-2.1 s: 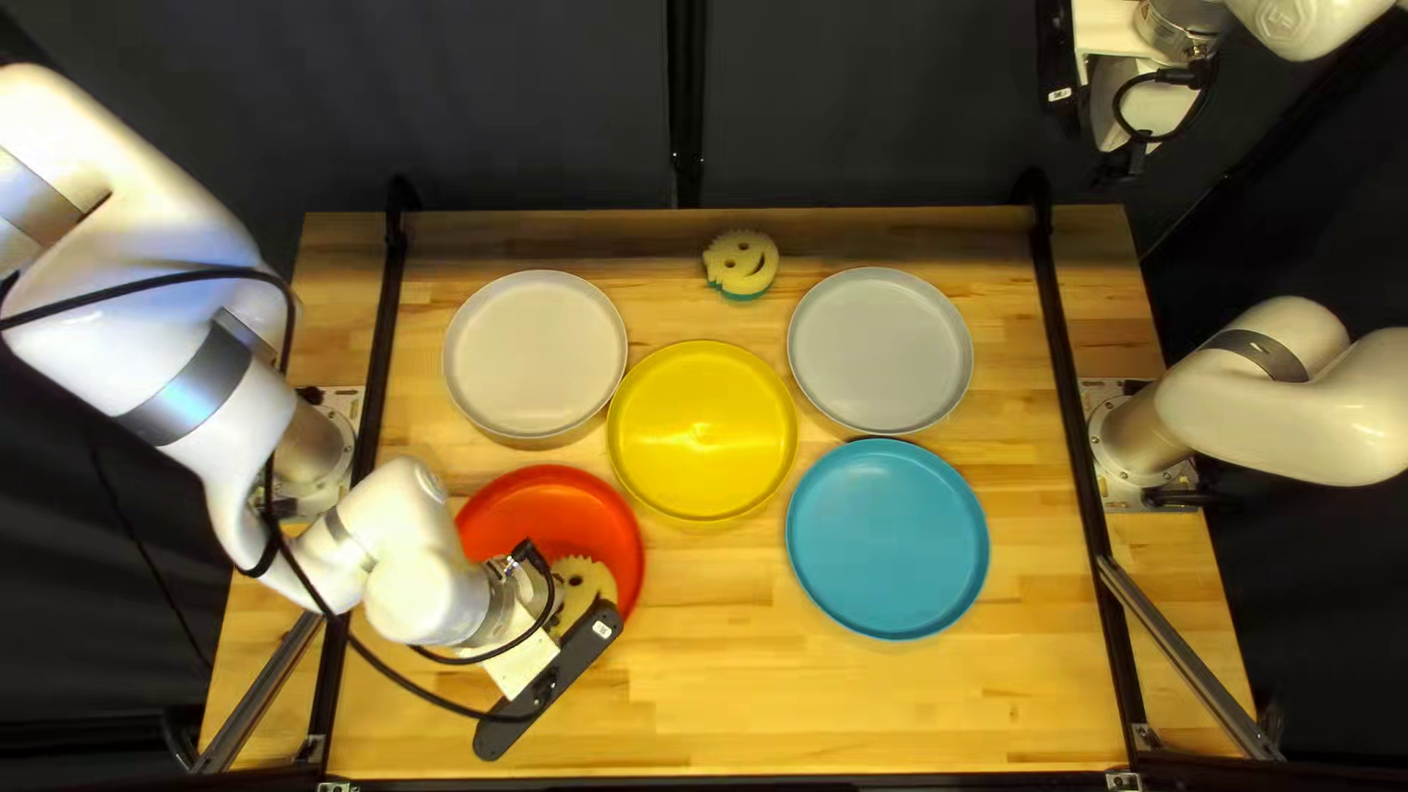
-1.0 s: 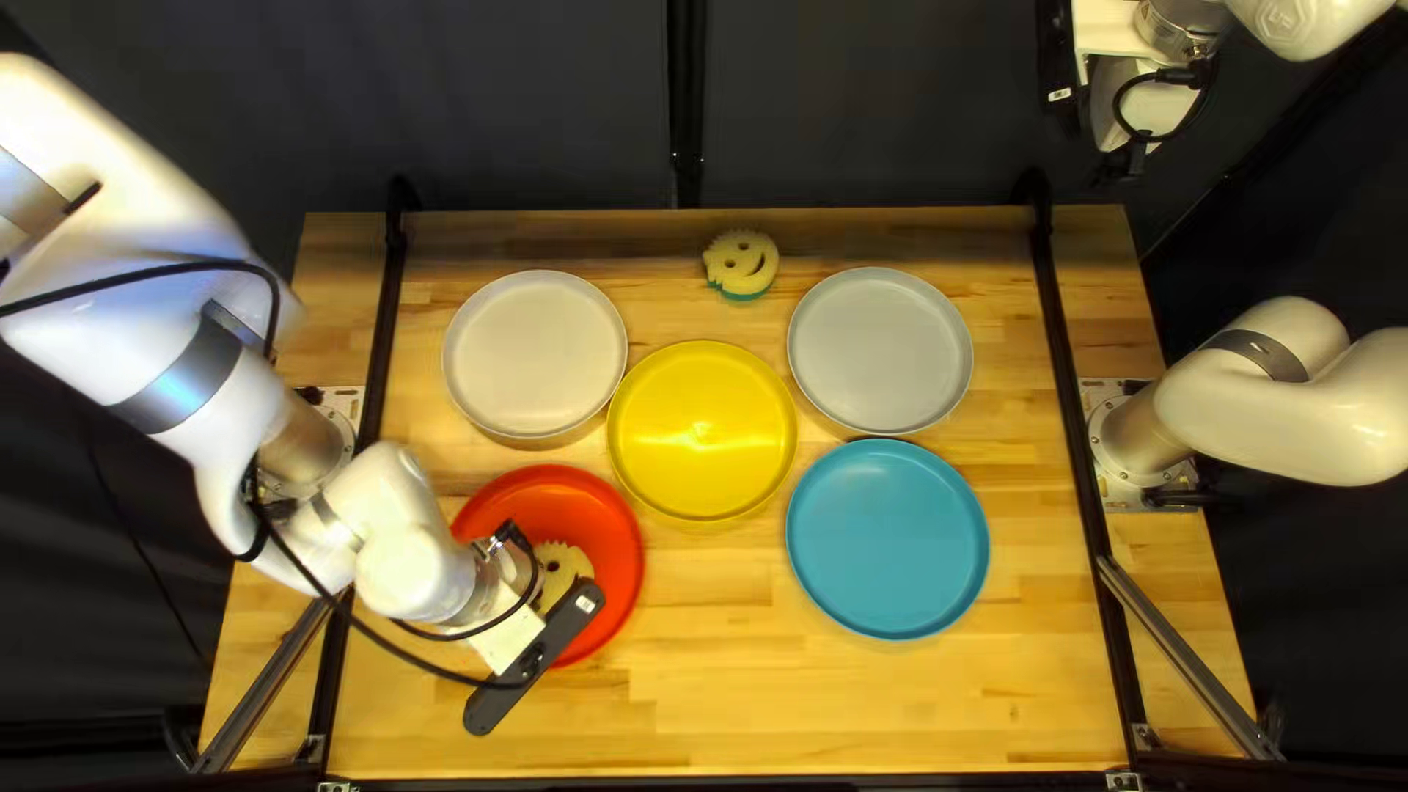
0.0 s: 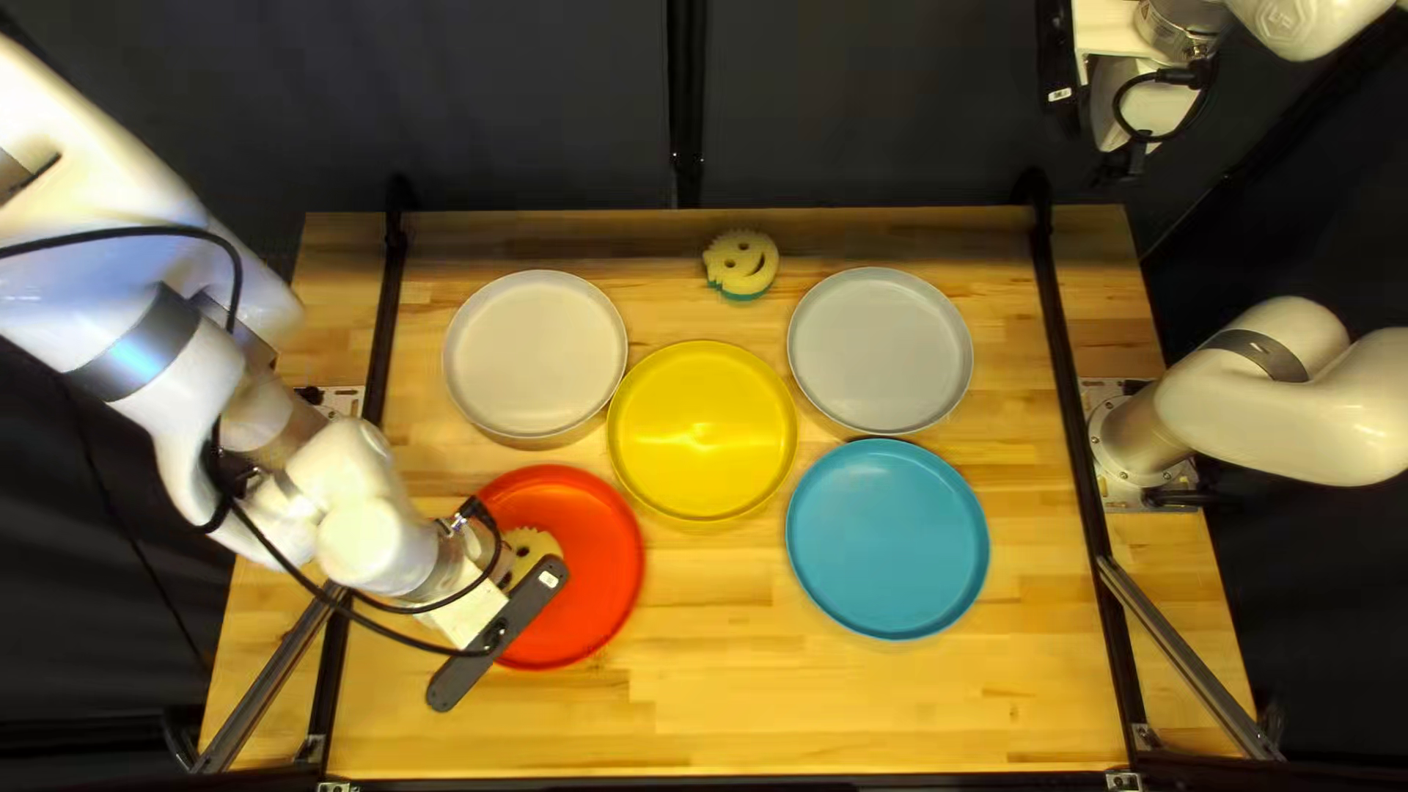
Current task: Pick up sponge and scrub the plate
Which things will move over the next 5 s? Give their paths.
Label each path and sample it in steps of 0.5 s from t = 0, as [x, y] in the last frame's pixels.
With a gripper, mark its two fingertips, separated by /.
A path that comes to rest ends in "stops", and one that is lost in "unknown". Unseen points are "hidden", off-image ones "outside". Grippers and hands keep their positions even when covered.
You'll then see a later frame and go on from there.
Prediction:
yellow and blue smiley sponge: [526, 561] [527, 549] [555, 525] [541, 522] [528, 524] [559, 524] [572, 539] [550, 553] [515, 559] [552, 558] [560, 562]
robot's left gripper: [496, 586]/[496, 586] [490, 576]/[490, 576] [543, 547]/[543, 547] [515, 547]/[515, 547] [492, 543]/[492, 543] [528, 541]/[528, 541] [554, 560]/[554, 560] [516, 579]/[516, 579] [483, 586]/[483, 586] [536, 578]/[536, 578] [538, 582]/[538, 582]

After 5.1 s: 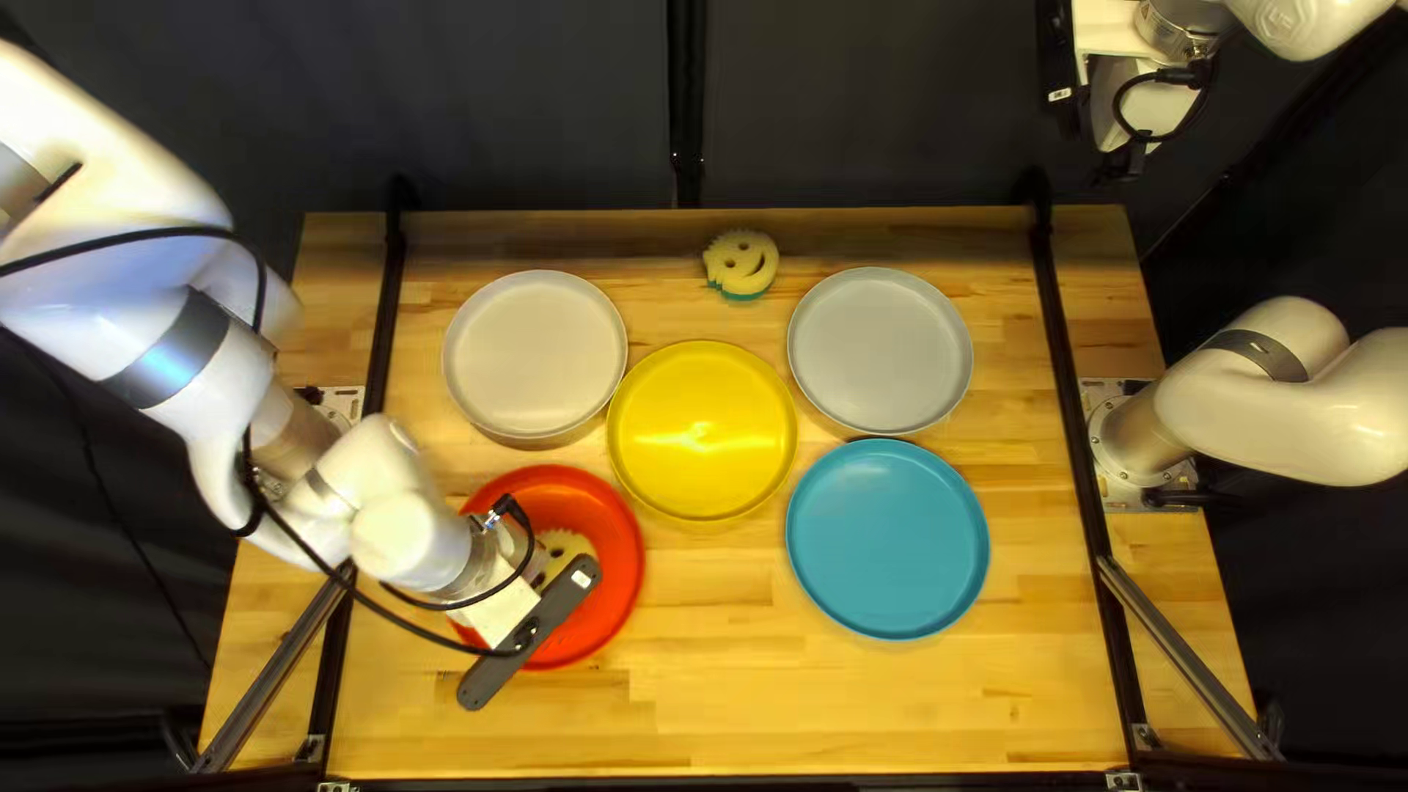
yellow and blue smiley sponge: [561, 563] [542, 579] [560, 569] [572, 521] [561, 464] [571, 441] [554, 411] [535, 381] [554, 384] [568, 383] [541, 382]
robot's left gripper: [528, 586]/[528, 586] [497, 608]/[497, 608] [530, 600]/[530, 600] [542, 531]/[542, 531] [524, 464]/[524, 464] [536, 464]/[536, 464] [524, 408]/[524, 408] [503, 392]/[503, 392] [520, 397]/[520, 397] [545, 390]/[545, 390] [507, 395]/[507, 395]

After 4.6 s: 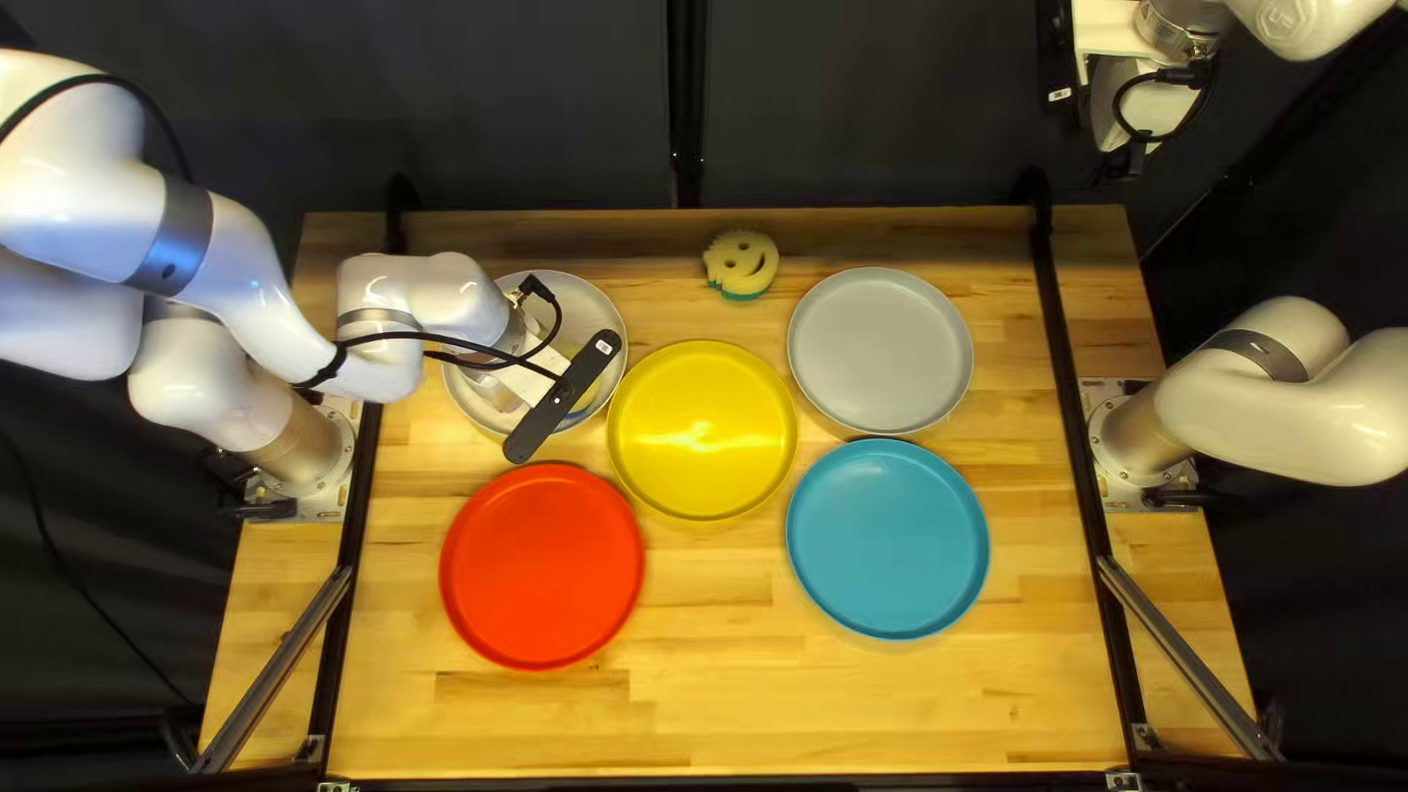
yellow and blue smiley sponge: [570, 383] [534, 381] [528, 375] [566, 359] [536, 357] [512, 355] [518, 346] [524, 338] [504, 337] [548, 320] [530, 330]
robot's left gripper: [539, 392]/[539, 392] [493, 396]/[493, 396] [505, 390]/[505, 390] [540, 370]/[540, 370] [512, 371]/[512, 371] [490, 368]/[490, 368] [528, 345]/[528, 345] [509, 345]/[509, 345] [481, 349]/[481, 349] [527, 331]/[527, 331] [503, 341]/[503, 341]

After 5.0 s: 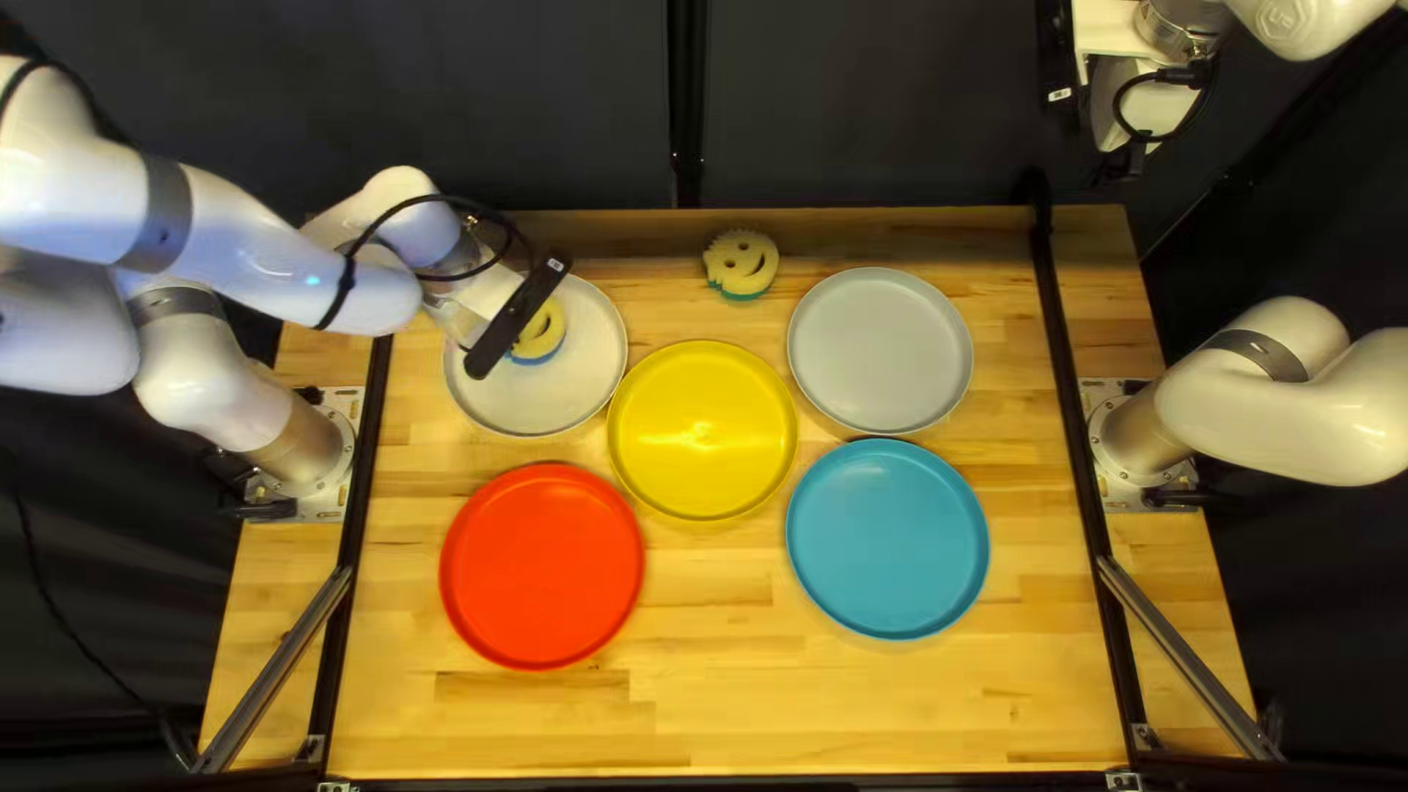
yellow and blue smiley sponge: [530, 330] [512, 337] [535, 341] [555, 347] [524, 367] [562, 361] [614, 403] [658, 437] [689, 446] [697, 452] [695, 457]
robot's left gripper: [508, 341]/[508, 341] [474, 354]/[474, 354] [528, 346]/[528, 346] [532, 357]/[532, 357] [497, 377]/[497, 377] [537, 370]/[537, 370] [579, 405]/[579, 405] [628, 452]/[628, 452] [653, 453]/[653, 453] [672, 458]/[672, 458] [668, 457]/[668, 457]

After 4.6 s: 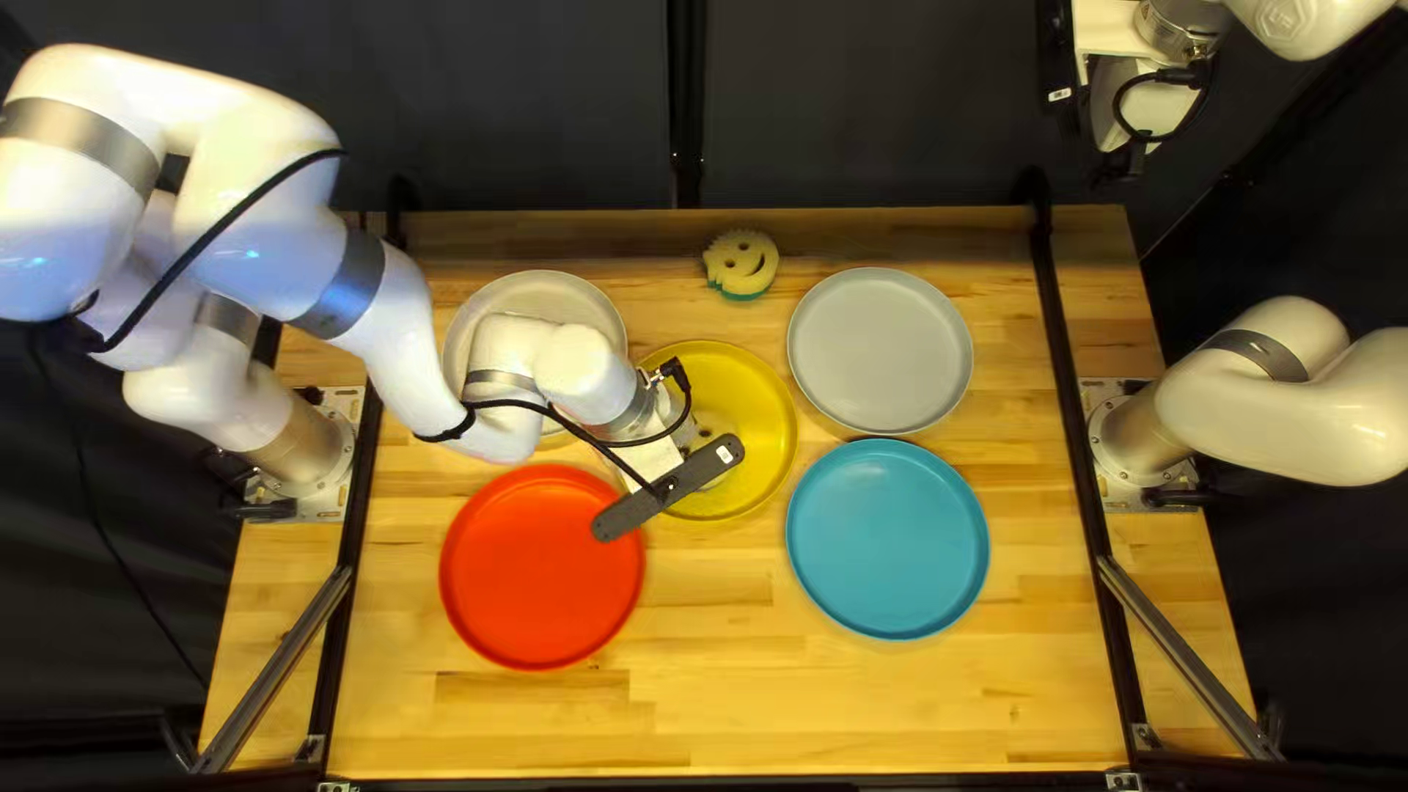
yellow and blue smiley sponge: [697, 453] [695, 458] [692, 464] [705, 465] [727, 460] [702, 455] [709, 450] [744, 444] [701, 441] [714, 430] [728, 419]
robot's left gripper: [669, 457]/[669, 457] [670, 459]/[670, 459] [667, 470]/[667, 470] [657, 470]/[657, 470] [700, 459]/[700, 459] [656, 453]/[656, 453] [661, 448]/[661, 448] [704, 438]/[704, 438] [655, 437]/[655, 437] [661, 433]/[661, 433] [704, 418]/[704, 418]

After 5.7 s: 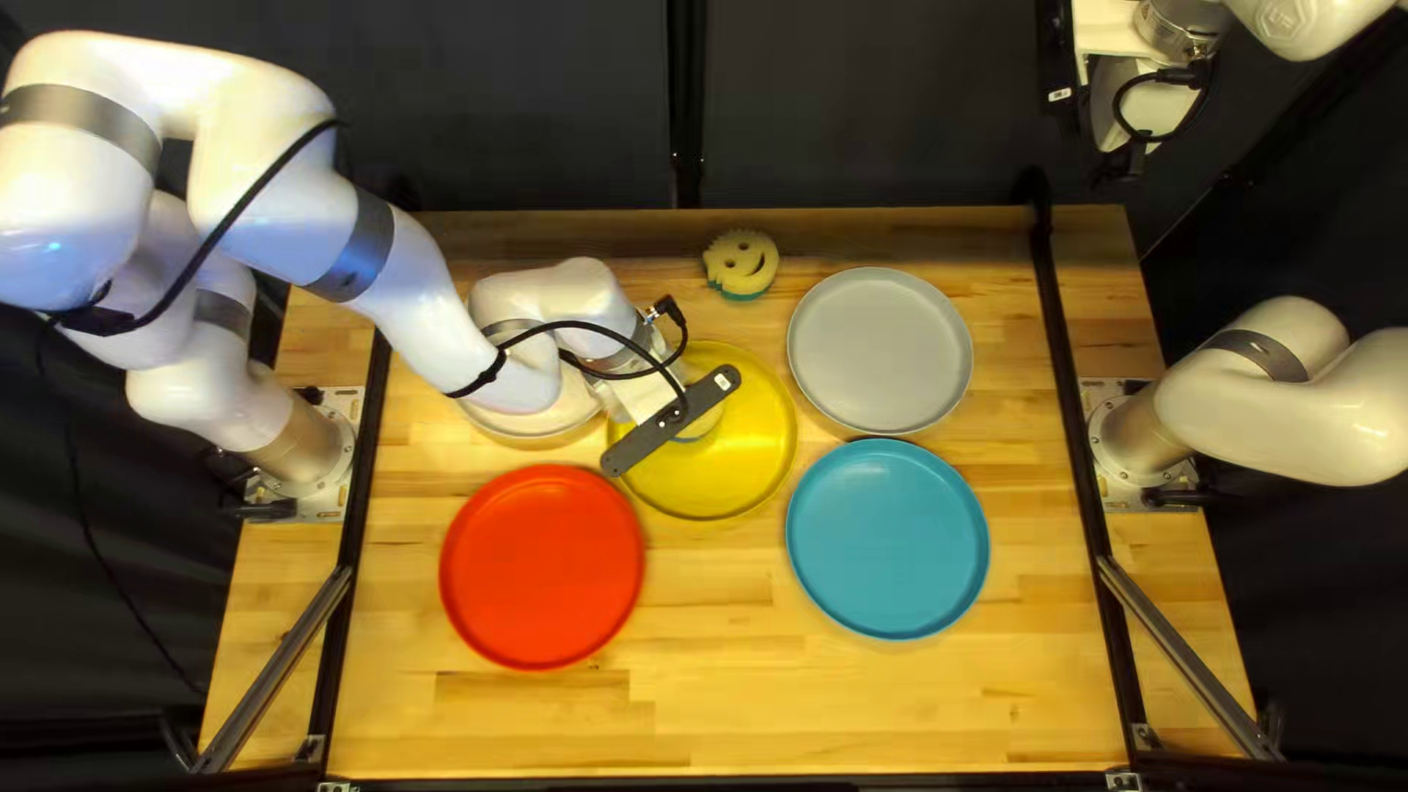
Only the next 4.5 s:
yellow and blue smiley sponge: [689, 407] [713, 403] [717, 402] [681, 413] [714, 414] [738, 411] [692, 425] [690, 442] [719, 512] [735, 605]
robot's left gripper: [659, 411]/[659, 411] [682, 406]/[682, 406] [689, 404]/[689, 404] [649, 419]/[649, 419] [675, 418]/[675, 418] [709, 415]/[709, 415] [654, 428]/[654, 428] [656, 440]/[656, 440] [681, 518]/[681, 518] [696, 631]/[696, 631]

